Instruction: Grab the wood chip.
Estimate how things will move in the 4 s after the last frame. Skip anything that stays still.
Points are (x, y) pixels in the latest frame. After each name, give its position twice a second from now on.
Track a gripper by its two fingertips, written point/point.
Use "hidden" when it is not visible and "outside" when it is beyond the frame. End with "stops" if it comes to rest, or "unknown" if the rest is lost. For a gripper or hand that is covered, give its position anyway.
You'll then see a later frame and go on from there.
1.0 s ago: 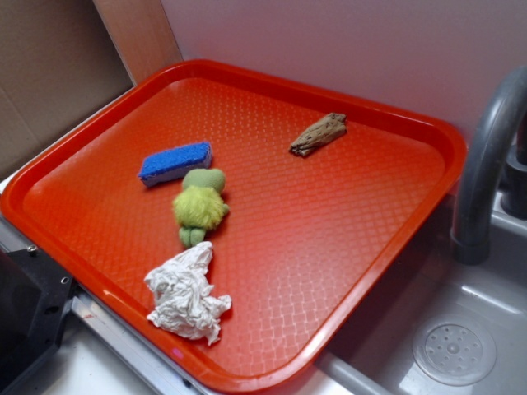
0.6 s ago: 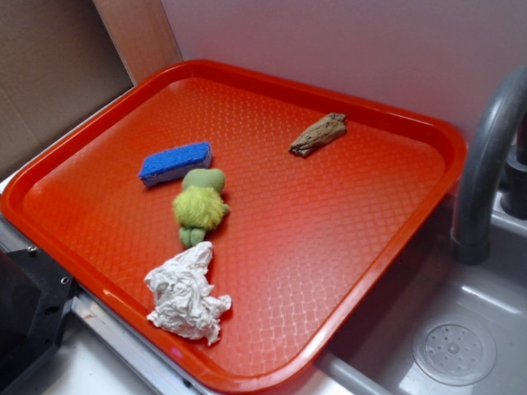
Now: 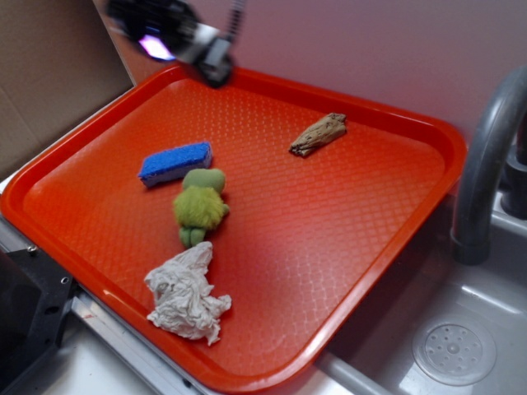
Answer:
brown wood chip: (319, 135) (319, 135) (319, 135) (310, 134) (296, 133) (260, 111) (138, 1) hidden hidden
robot's right gripper: (137, 37)/(183, 55) (250, 88)/(295, 103) (284, 110)/(332, 122) (313, 133)/(358, 149) (321, 136)/(347, 144) (293, 119)/(316, 130) (183, 10)/(204, 15) outside outside

